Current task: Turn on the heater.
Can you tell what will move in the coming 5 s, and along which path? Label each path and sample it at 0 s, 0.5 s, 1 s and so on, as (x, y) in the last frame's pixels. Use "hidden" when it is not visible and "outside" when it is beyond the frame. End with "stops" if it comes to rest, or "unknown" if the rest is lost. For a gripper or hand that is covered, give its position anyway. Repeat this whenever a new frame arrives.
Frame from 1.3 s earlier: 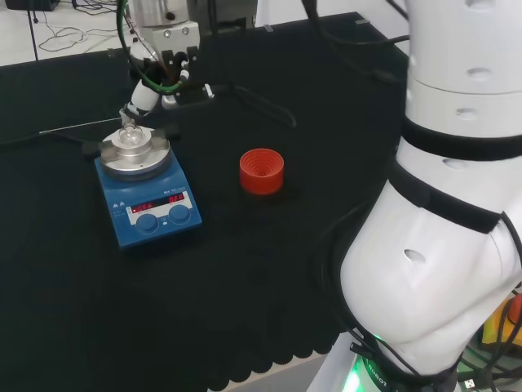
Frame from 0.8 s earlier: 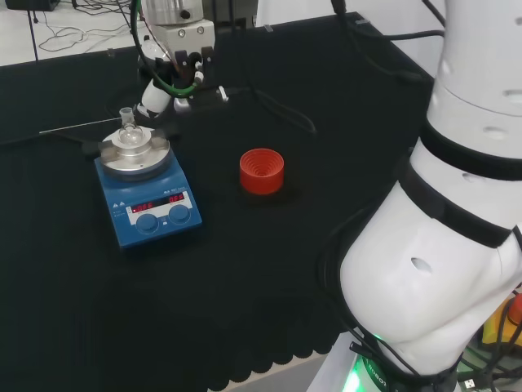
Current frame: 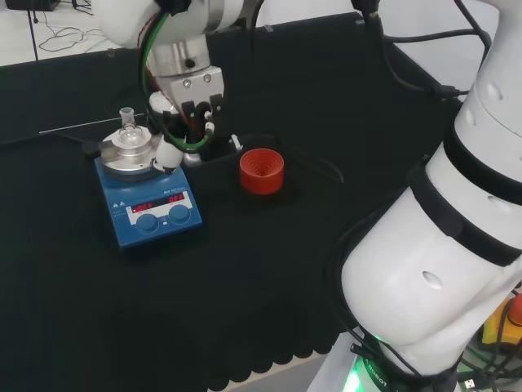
robot's hand: (172, 155) (178, 186) (184, 199) (183, 210) (180, 219) (180, 221) (181, 222) (179, 226) stops

